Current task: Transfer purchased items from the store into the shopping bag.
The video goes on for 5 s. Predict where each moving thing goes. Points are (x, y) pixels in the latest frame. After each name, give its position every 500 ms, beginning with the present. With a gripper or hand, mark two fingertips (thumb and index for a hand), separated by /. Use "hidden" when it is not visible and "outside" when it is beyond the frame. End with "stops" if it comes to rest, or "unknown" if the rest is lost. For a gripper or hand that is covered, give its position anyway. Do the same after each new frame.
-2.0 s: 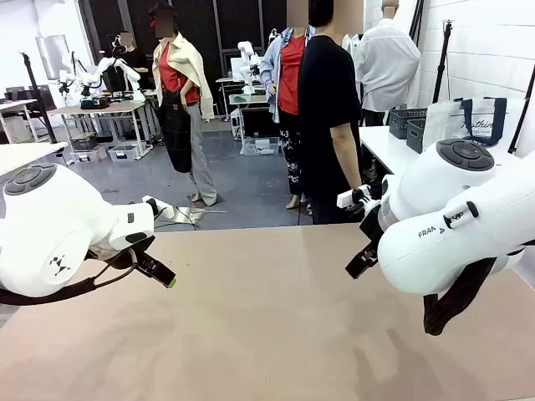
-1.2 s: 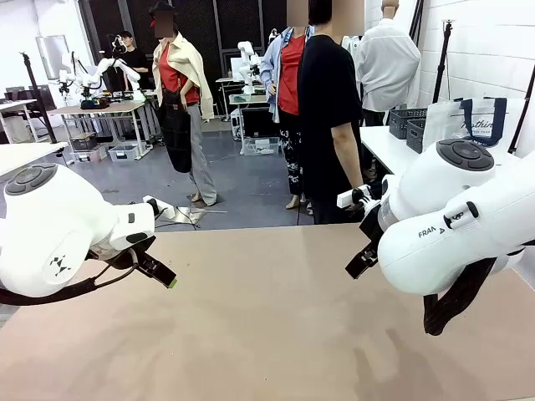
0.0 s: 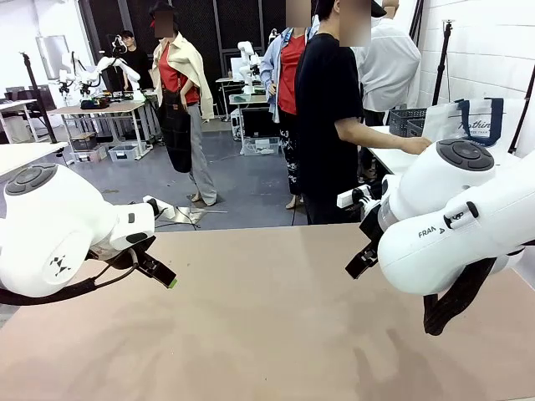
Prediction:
translucent white shopping bag with navy handles: (467, 130) (439, 133) (407, 128) (357, 140) (319, 170) (295, 204) (276, 232) (272, 239) stops
hand on the left: (429, 141)/(434, 149) (402, 142)/(412, 147) (369, 141)/(380, 143) (318, 154)/(329, 156) (287, 177)/(295, 184) (275, 200)/(280, 212) (265, 219)/(267, 236) (261, 216)/(262, 232) (256, 201)/(253, 215) (253, 206)/(249, 219) (249, 211)/(246, 224)
hand on the right: outside (374, 156)/(380, 164) (359, 145)/(366, 154) (336, 153)/(342, 164) (321, 183)/(326, 196) (313, 218)/(320, 232) (307, 248)/(315, 263) (311, 244)/(319, 260) (335, 203)/(343, 219) (341, 207)/(348, 221) (348, 211)/(354, 222)

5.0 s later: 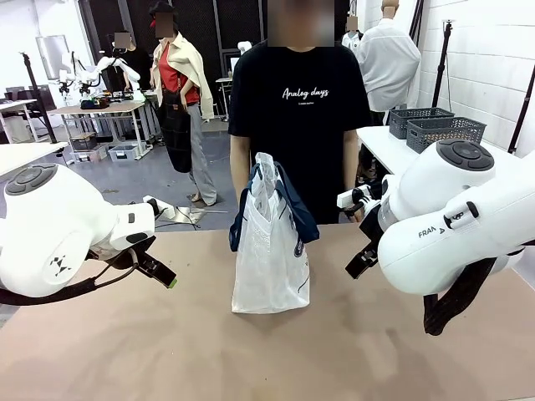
dark gray plastic basket: (446, 136) (446, 136) (446, 136) hidden (446, 136) (446, 136) (446, 136) (435, 127) (426, 124) (425, 135) (425, 162)
brown spiral notebook: hidden hidden hidden hidden hidden hidden hidden hidden (423, 125) (424, 139) (422, 165)
hand on the left: (249, 211)/(246, 224) (263, 209)/(261, 223) (316, 200)/(318, 213) (373, 146)/(379, 157) outside (429, 134)/(431, 146) (436, 132)/(441, 142) (431, 124)/(435, 134) (418, 121)/(423, 131) (404, 132)/(411, 142) (384, 150)/(392, 162)
hand on the right: (348, 211)/(354, 222) (330, 199)/(332, 208) outside outside outside outside outside (397, 122)/(405, 128) (391, 114)/(401, 119) (387, 118)/(397, 124) (387, 136)/(394, 143)
robot's left gripper: (172, 285)/(146, 269) (172, 285)/(146, 269) (173, 284)/(147, 268) (184, 264)/(157, 250) (187, 209)/(159, 201) (190, 208)/(161, 202) (208, 193)/(173, 191) (241, 188)/(204, 192) (245, 189)/(208, 193) (250, 190)/(213, 193) (250, 188)/(213, 191)
robot's right gripper: (378, 255)/(350, 275) (378, 255)/(350, 275) (378, 255)/(350, 275) (363, 234)/(335, 250) (381, 178)/(350, 187) (381, 178)/(350, 188) (354, 162)/(322, 167) (338, 142)/(305, 141) (329, 144)/(297, 144) (322, 146)/(291, 145) (322, 151)/(289, 149)

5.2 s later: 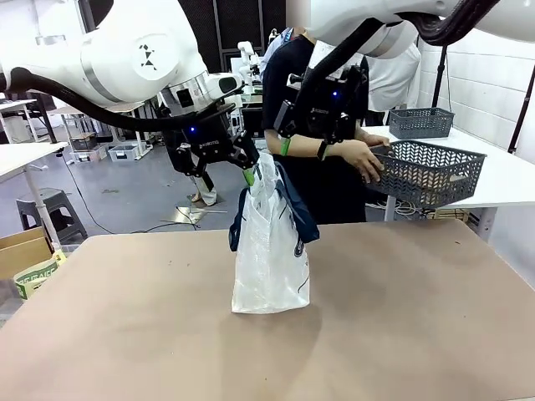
dark gray plastic basket: (425, 173) (422, 200) (420, 226) (422, 239) (425, 248) (427, 255) stops
brown spiral notebook: (421, 175) (418, 202) (414, 228) (416, 241) (420, 250) (422, 257) (427, 249) (436, 211) (394, 177) (357, 150) (342, 150)
yellow-handled scissors: hidden hidden (391, 261) (395, 269) (400, 280) (405, 289) (405, 289) (405, 289) (405, 289) (405, 288) (406, 283)
hand on the left: (375, 157)/(384, 170) (370, 170)/(374, 187) (364, 183)/(364, 205) (361, 189)/(357, 213) (359, 194)/(352, 218) (353, 196)/(347, 218) (340, 188)/(347, 197) (342, 181)/(351, 188) (337, 168)/(345, 177) (332, 159)/(339, 169) (328, 159)/(335, 169)
hand on the right: (387, 143)/(393, 151) (391, 161)/(397, 172) (395, 179)/(400, 193) (394, 179)/(401, 193) (391, 174)/(401, 187) (391, 187)/(403, 197) (405, 237)/(422, 243) (433, 170)/(444, 185) (406, 149)/(412, 164) (388, 142)/(391, 156) (405, 187)/(414, 197)
robot's left gripper: (251, 185)/(213, 190) (255, 182)/(216, 189) (256, 187)/(219, 193) (260, 193)/(223, 201) (258, 203)/(227, 210) (250, 207)/(237, 210) (240, 209)/(239, 209) (227, 220)/(226, 220) (213, 230)/(212, 230) (200, 221)/(199, 221) (205, 213)/(205, 213)
robot's right gripper: (319, 159)/(283, 153) (308, 160)/(271, 151) (304, 166)/(267, 159) (302, 181)/(265, 175) (298, 193)/(268, 190) (286, 198)/(275, 197) (291, 198)/(291, 198) (313, 197)/(313, 197) (324, 201)/(324, 201) (336, 203)/(335, 203) (335, 202)/(335, 202)

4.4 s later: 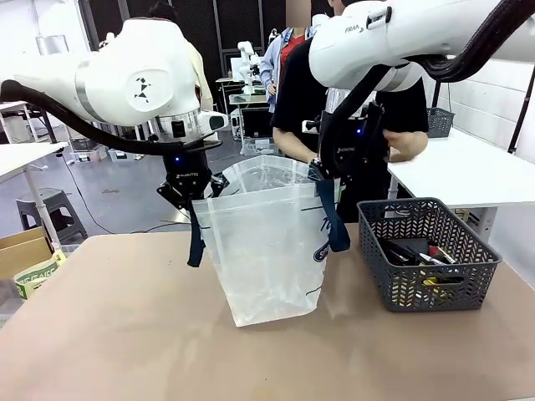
brown spiral notebook: (359, 150) (345, 150) (331, 150) (319, 150) (319, 150) (319, 150) (317, 150) (314, 149) (311, 149) (305, 143) (283, 123)
black and yellow hand tool: (447, 261) (446, 260) (445, 259) (440, 256) (417, 240) (393, 224) (387, 227) (387, 231) (385, 222) (389, 205) (397, 169)
black stapler: (396, 252) (396, 252) (396, 252) (396, 252) (396, 252) (396, 252) (396, 252) (395, 251) (395, 242) (396, 220) (392, 171)
yellow-handled scissors: (405, 289) (406, 284) (407, 280) (408, 277) (406, 281) (405, 285) stops
hand on the left: (333, 159)/(340, 169) (329, 159)/(336, 169) (324, 160)/(332, 169) (321, 160)/(329, 169) (321, 160)/(329, 169) (321, 160)/(329, 169) (320, 160)/(328, 169) (318, 160)/(325, 169) (314, 160)/(321, 168) (301, 151)/(308, 160) (265, 117)/(272, 123)
hand on the right: (385, 133)/(386, 148) (401, 178)/(410, 189) (418, 223)/(433, 230) (428, 255)/(446, 260) (411, 236)/(421, 249) (395, 217)/(396, 238) (386, 223)/(385, 246) (388, 234)/(393, 248) (391, 226)/(395, 238) (394, 204)/(392, 223) (392, 157)/(392, 182)
robot's left gripper: (201, 224)/(200, 224) (205, 212)/(205, 212) (205, 214)/(205, 214) (214, 217)/(213, 217) stops

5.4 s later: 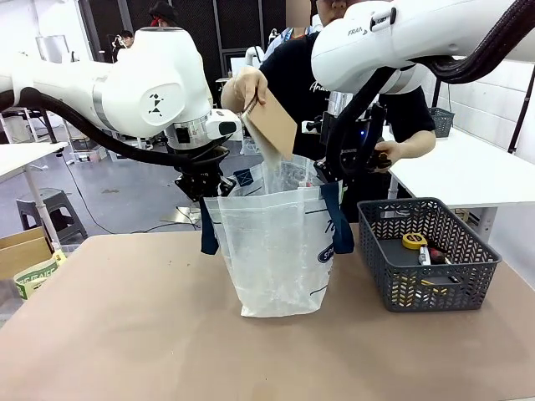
brown spiral notebook: (269, 126) (277, 173) (276, 207) (275, 240) (274, 261) stops
black and yellow hand tool: (374, 159) (376, 157) (344, 141) (312, 124) (284, 128) (276, 196) (284, 294) stops
black stapler: (369, 159) (370, 159) (336, 140) (302, 122) (272, 125) (262, 191) (266, 289) (267, 292) stops
hand on the left: (247, 105)/(263, 103) (252, 155)/(267, 150) (248, 140)/(261, 136) (244, 125)/(256, 123) (238, 122)/(246, 123) (244, 141)/(245, 152) (275, 143)/(275, 159) (327, 185)/(327, 199) (379, 226)/(379, 240) (414, 256)/(419, 265) (422, 265)/(433, 268)
hand on the right: (375, 148)/(374, 170) (377, 146)/(376, 165) (344, 130)/(343, 149) (311, 113)/(310, 133) (279, 117)/(284, 138) (264, 169)/(281, 182) (271, 196)/(293, 204) (325, 213)/(343, 222) (378, 231)/(394, 239) (412, 242)/(427, 250) (416, 243)/(434, 252)

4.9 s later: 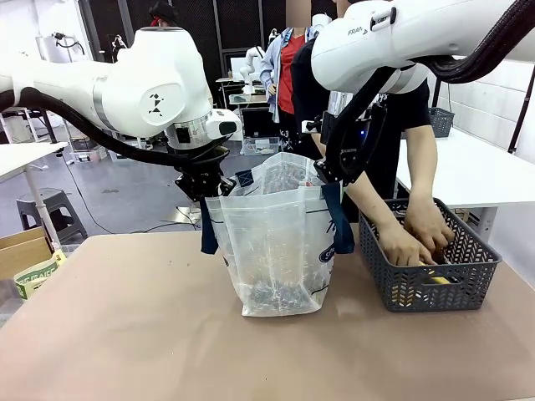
yellow tape measure: (420, 241) (420, 242) (420, 241) (420, 225) (407, 167) hidden (299, 120) (284, 163) (280, 284) (280, 288) (280, 288)
white marker with blue end: (423, 258) (424, 258) (425, 256) (415, 232) (399, 175) (322, 129) (288, 119) (275, 168) (269, 287) (269, 292) (269, 292)
yellow utility knife: (433, 277) (427, 277) (426, 258) (400, 210) (318, 138) (278, 144) (280, 280) (280, 287) stops
yellow-handled scissors: (405, 287) (403, 284) (405, 267) (390, 218) (311, 140) (277, 155) (274, 282) (274, 289) stops
red and black screwdriver: (441, 260) (441, 258) (440, 256) (438, 254) (438, 254) (438, 254) (438, 254) (438, 254) (438, 254) (437, 254) (430, 256)
hand on the left: (422, 265)/(435, 267) (423, 264)/(425, 273) (422, 246)/(417, 262) (397, 199)/(397, 222) (313, 128)/(324, 147) (284, 139)/(270, 158) (273, 153)/(252, 173) (263, 146)/(248, 162) (275, 155)/(268, 166) (331, 157)/(333, 170) (362, 197)/(360, 211)
hand on the right: (415, 242)/(433, 251) (419, 246)/(436, 252) (418, 246)/(434, 251) (413, 231)/(428, 240) (391, 177)/(405, 187) (318, 122)/(320, 139) (283, 114)/(286, 129) (267, 161)/(278, 174) (291, 159)/(303, 170) (399, 190)/(418, 201) (406, 213)/(424, 222)

